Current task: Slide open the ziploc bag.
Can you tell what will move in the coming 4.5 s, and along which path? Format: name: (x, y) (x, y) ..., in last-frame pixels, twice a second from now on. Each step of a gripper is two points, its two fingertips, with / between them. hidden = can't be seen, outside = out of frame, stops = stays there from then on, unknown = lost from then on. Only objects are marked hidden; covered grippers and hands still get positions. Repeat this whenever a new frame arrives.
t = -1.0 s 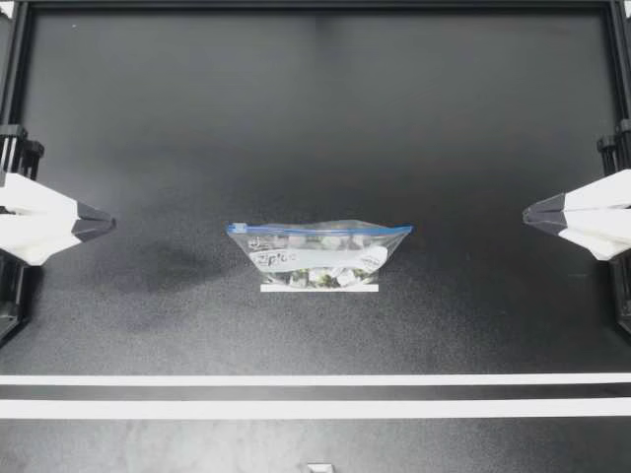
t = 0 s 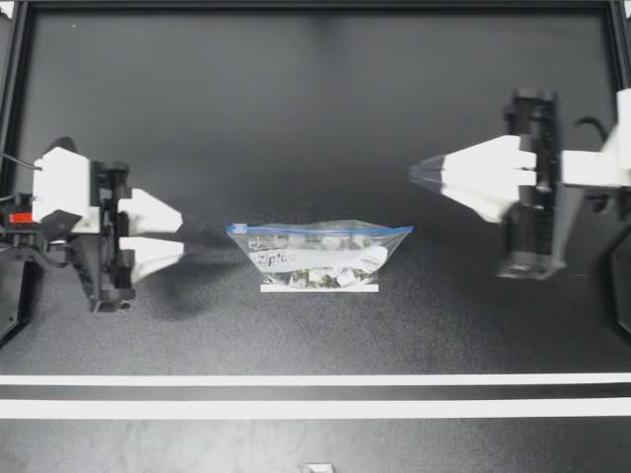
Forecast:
robot's left gripper: (189, 213)/(192, 238) (226, 203)/(231, 247) (235, 212)/(237, 233) (236, 221)/(236, 224) (236, 221)/(236, 224) (237, 222)/(238, 224) (237, 225)/(237, 227) (233, 226)/(234, 228) (233, 226)/(234, 228) (233, 214)/(236, 238)
robot's right gripper: (427, 168)/(427, 168) (316, 192)/(320, 149) (262, 217)/(266, 163) (255, 250)/(254, 197) (253, 252)/(253, 203) (265, 230)/(265, 225) (336, 229)/(336, 225) (400, 230)/(400, 226) (418, 231)/(417, 227) (416, 250)/(414, 210)

